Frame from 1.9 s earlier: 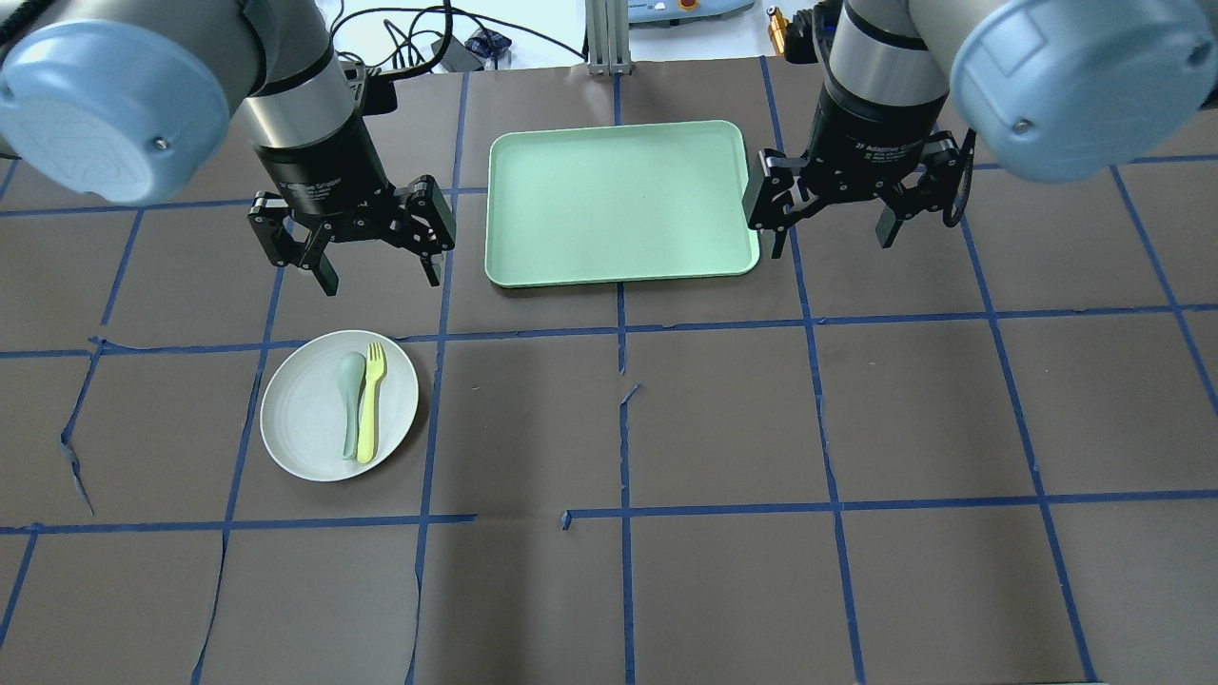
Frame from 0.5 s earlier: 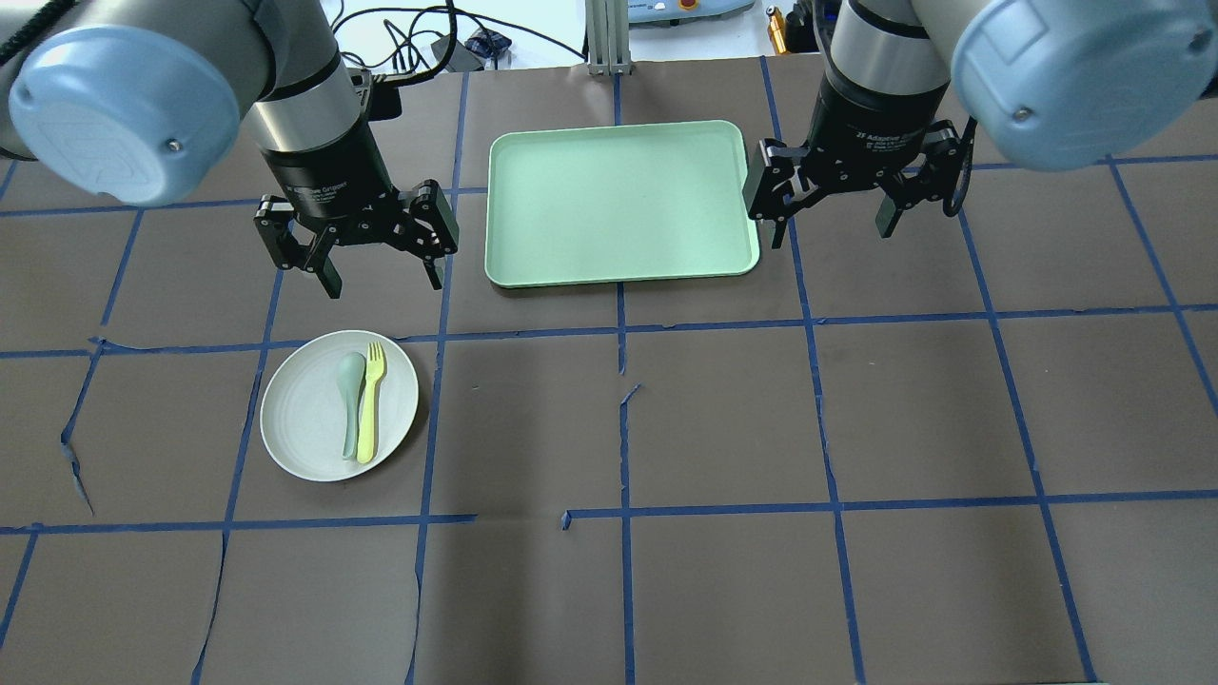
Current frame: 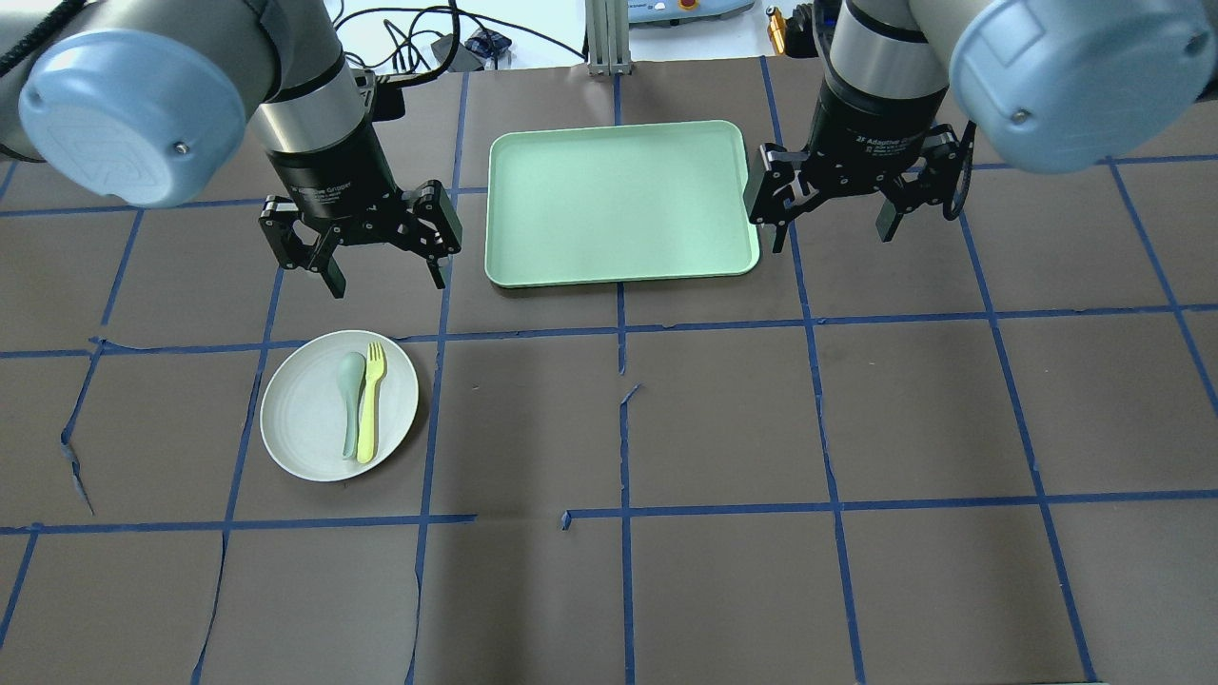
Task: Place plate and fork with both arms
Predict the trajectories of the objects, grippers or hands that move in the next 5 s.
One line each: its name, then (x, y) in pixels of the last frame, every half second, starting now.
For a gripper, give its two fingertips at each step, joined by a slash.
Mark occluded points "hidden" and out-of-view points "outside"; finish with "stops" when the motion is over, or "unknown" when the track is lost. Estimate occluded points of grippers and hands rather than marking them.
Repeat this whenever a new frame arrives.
white round plate: (339, 405) (339, 405) (339, 405) (339, 405) (339, 405) (339, 405) (339, 405) (338, 399) (338, 385) (337, 371) (347, 332)
yellow plastic fork: (369, 401) (369, 401) (369, 401) (369, 401) (369, 401) (369, 401) (369, 401) (369, 396) (367, 383) (366, 370) (376, 332)
pale green spoon: (350, 400) (350, 400) (350, 400) (350, 400) (350, 400) (350, 400) (350, 400) (350, 394) (349, 380) (349, 367) (358, 329)
robot's left gripper: (346, 293)/(438, 284) (352, 294)/(444, 284) (352, 294)/(443, 284) (351, 294)/(443, 284) (317, 285)/(404, 269) (226, 325)/(301, 306) (223, 388)/(281, 374) (257, 424)/(297, 417) (263, 425)/(273, 423) (254, 397)/(259, 396) (270, 352)/(273, 351)
robot's right gripper: (779, 244)/(877, 234) (780, 247)/(879, 237) (779, 247)/(877, 238) (781, 248)/(879, 238) (778, 249)/(875, 240) (776, 251)/(870, 243) (777, 265)/(871, 256) stops

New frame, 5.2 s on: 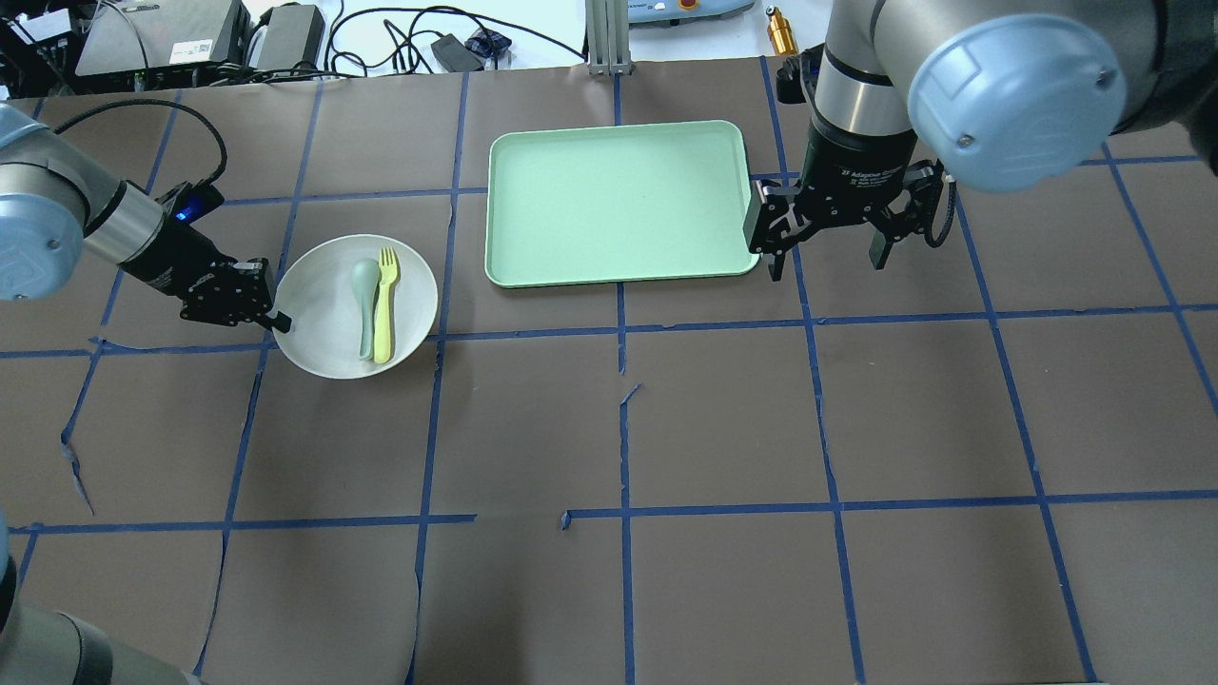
white round plate: (356, 306) (419, 265) (584, 185) (619, 188) (623, 195) stops
yellow plastic fork: (384, 306) (446, 265) (606, 185) (638, 188) (643, 197) stops
pale green spoon: (365, 304) (426, 264) (587, 187) (620, 192) (625, 201) stops
robot's left gripper: (285, 330)/(288, 328) (408, 249)/(411, 248) (518, 211)/(521, 209) (552, 212)/(555, 210) (561, 221)/(564, 220) (521, 201)/(557, 186) (358, 193)/(425, 188) (263, 211)/(334, 215) (261, 234)/(333, 237) stops
robot's right gripper: (778, 272)/(871, 263) (778, 273)/(870, 264) (778, 274)/(869, 265) (778, 274)/(869, 265) (778, 270)/(869, 261) (770, 234)/(858, 225) (734, 167)/(805, 161) (682, 165)/(721, 164) (652, 181)/(683, 180) (641, 192)/(672, 191) (640, 199)/(671, 198)

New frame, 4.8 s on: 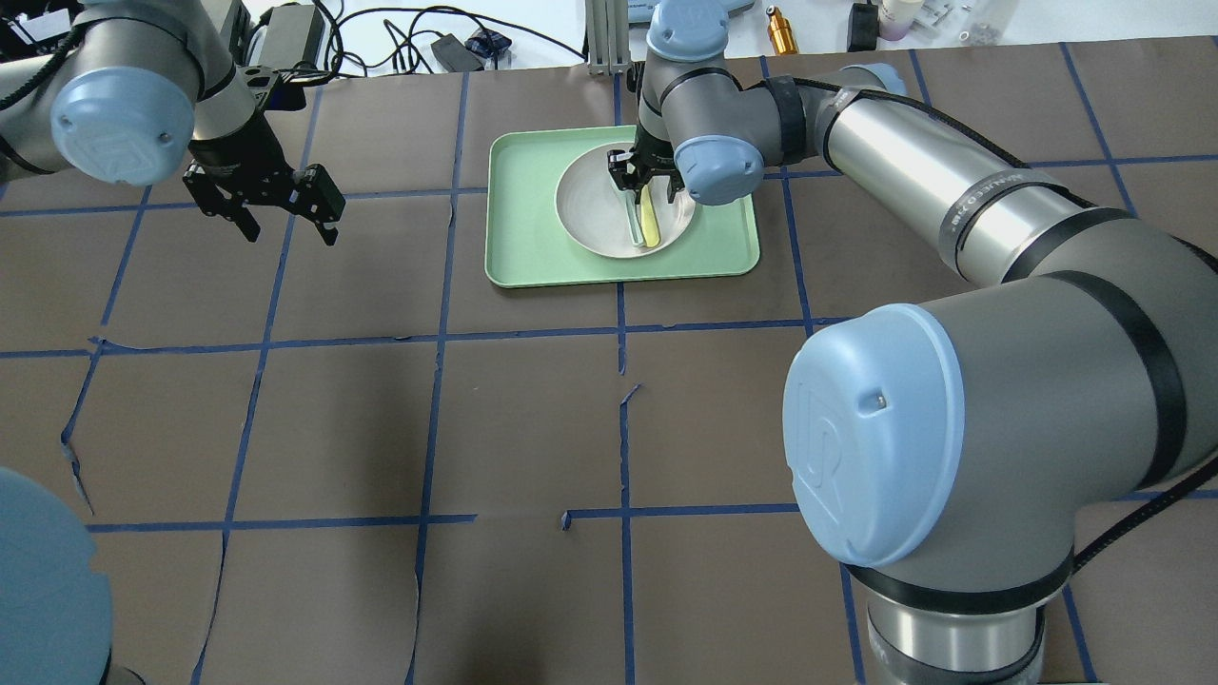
yellow plastic fork: (645, 200) (645, 200) (650, 197) (659, 186) (687, 174) (714, 190) (705, 204) stops
robot's left gripper: (259, 237)/(330, 240) (258, 238)/(329, 241) (256, 238)/(328, 241) (254, 237)/(326, 240) (253, 235)/(325, 238) (254, 234)/(326, 238) (255, 235)/(328, 238) (253, 224)/(329, 228) (310, 234)/(395, 230) (359, 238)/(450, 233) (314, 219)/(407, 211)
robot's right gripper: (640, 196)/(671, 195) (641, 203)/(671, 202) (648, 205)/(664, 204) (654, 197)/(660, 197) (695, 165)/(700, 165) (708, 198)/(713, 198) (710, 195)/(746, 192) (725, 185)/(795, 178) (761, 209)/(845, 200) (781, 226)/(871, 217) (793, 223)/(889, 213)

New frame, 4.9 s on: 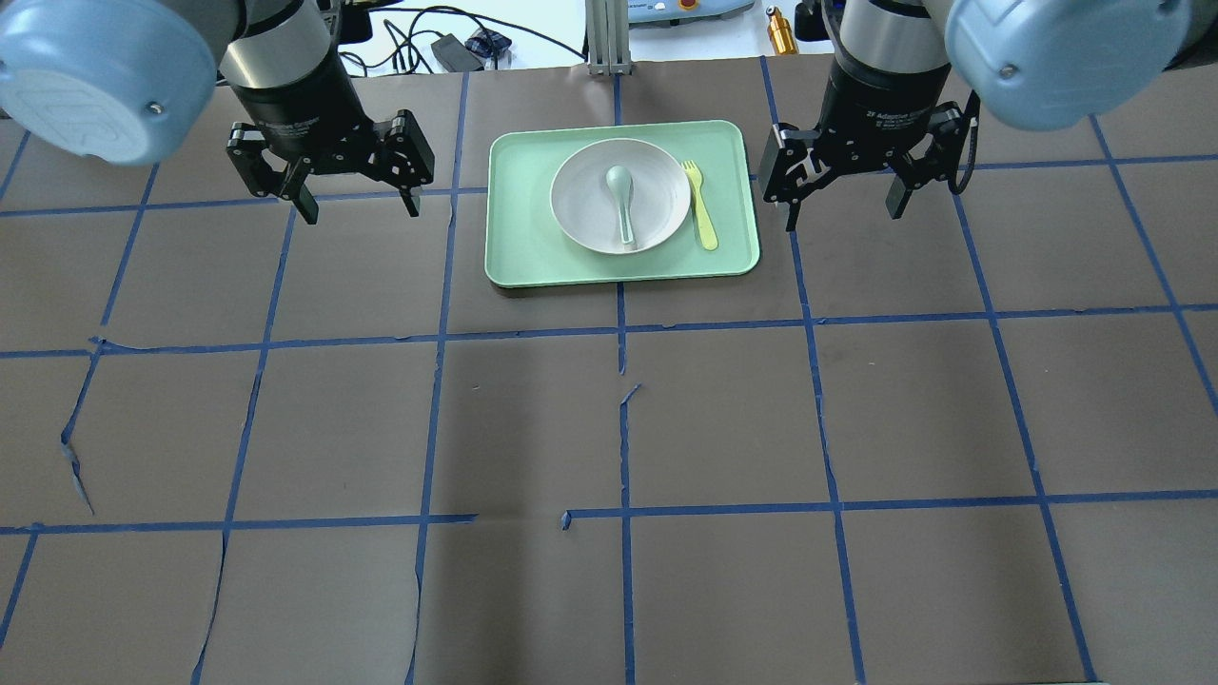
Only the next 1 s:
robot's left gripper: (323, 219)/(416, 212) (305, 229)/(396, 223) (303, 231)/(394, 225)

